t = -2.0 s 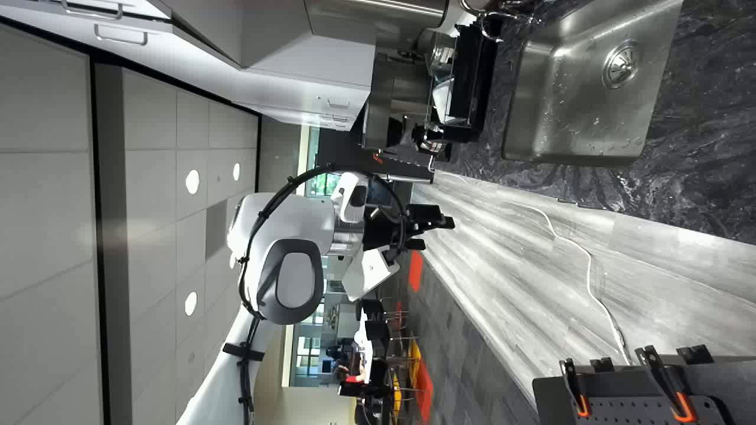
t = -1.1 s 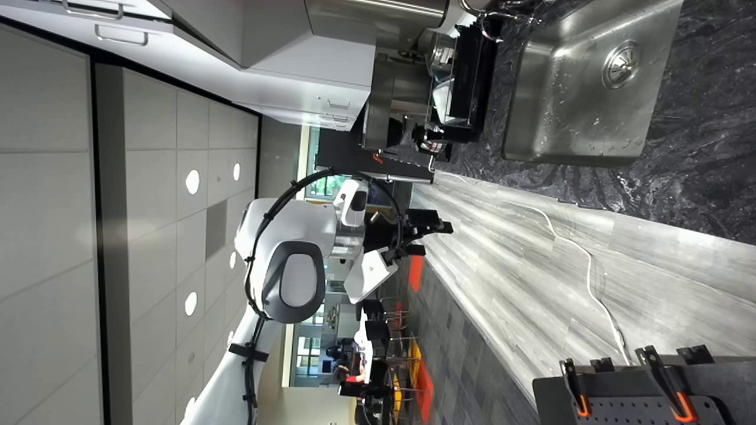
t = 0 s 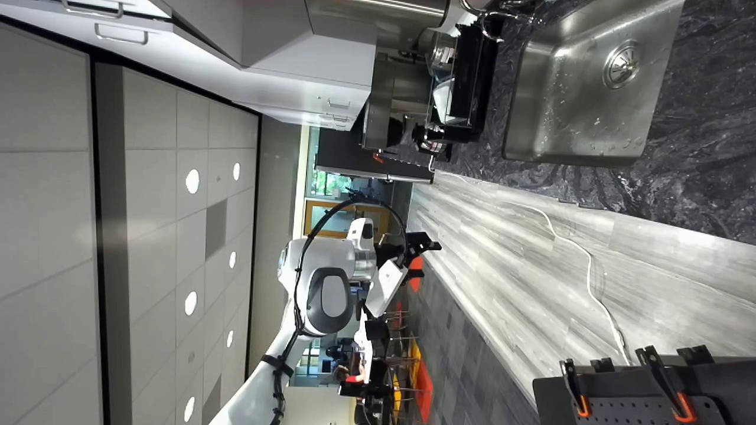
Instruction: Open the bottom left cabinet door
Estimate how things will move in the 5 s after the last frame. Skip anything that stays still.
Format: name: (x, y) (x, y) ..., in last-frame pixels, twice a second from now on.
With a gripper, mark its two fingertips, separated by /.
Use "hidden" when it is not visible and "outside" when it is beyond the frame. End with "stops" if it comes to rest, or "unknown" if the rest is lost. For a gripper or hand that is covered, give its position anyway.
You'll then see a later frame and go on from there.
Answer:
gripper: (439, 246)/(424, 271) (437, 245)/(422, 270) (438, 242)/(423, 263) (463, 243)/(448, 261) (487, 245)/(471, 262) (489, 246)/(474, 263) (506, 246)/(490, 259) (520, 229)/(505, 237) (533, 229)/(519, 236) (536, 229)/(521, 235) (547, 221)/(531, 223)

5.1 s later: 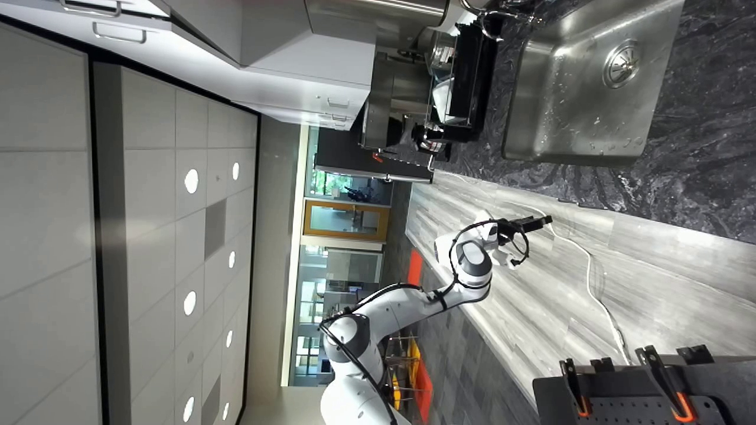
grey cabinet door: hidden hidden hidden hidden hidden hidden (594, 204) (593, 213) (591, 219) stops
gripper: (551, 217)/(534, 218) (565, 202)/(547, 202) (569, 195)/(560, 195) (572, 196)/(570, 196) (571, 197)/(569, 197) (569, 201)/(567, 202) (564, 215)/(562, 215) (556, 232)/(554, 232) (543, 257)/(535, 256) (509, 300)/(494, 306) (537, 277)/(524, 283)

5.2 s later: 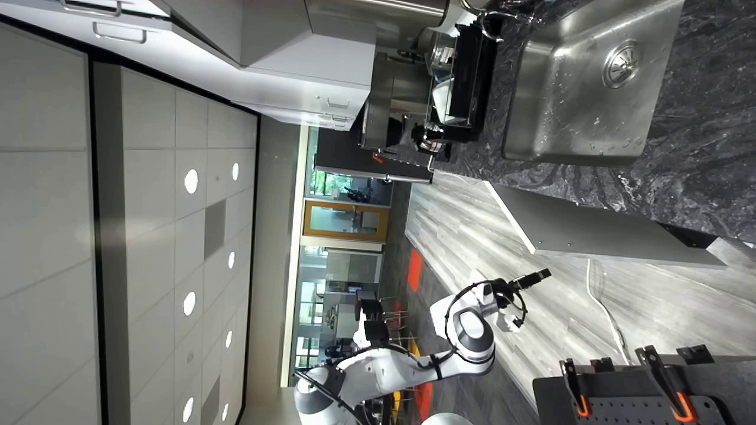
grey cabinet door: (589, 223) (589, 223) (589, 223) (588, 224) (585, 227) (580, 232) (574, 236) (568, 239) (563, 240) stops
gripper: (548, 271)/(535, 277) (563, 255)/(551, 258) (559, 238)/(556, 239) (548, 231)/(548, 231) (540, 244)/(540, 244) (537, 260)/(537, 260) (525, 273)/(525, 274) (511, 283)/(510, 283) (501, 285)/(501, 285) (490, 285)/(490, 286) (495, 282)/(495, 282)

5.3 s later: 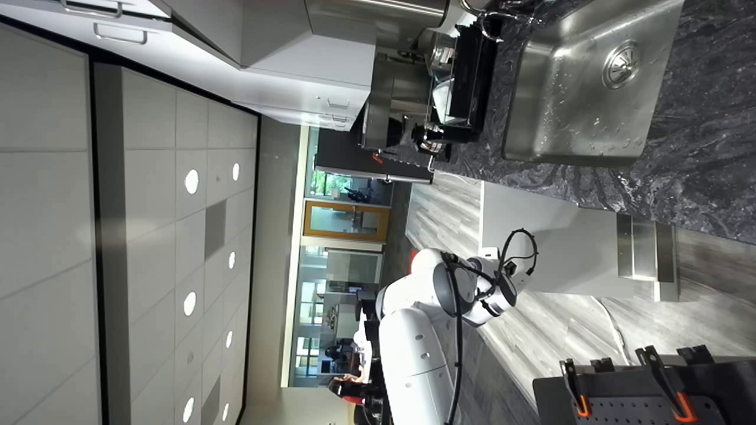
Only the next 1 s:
gripper: (511, 277)/(511, 277) (522, 258)/(521, 259) (524, 262)/(517, 270)

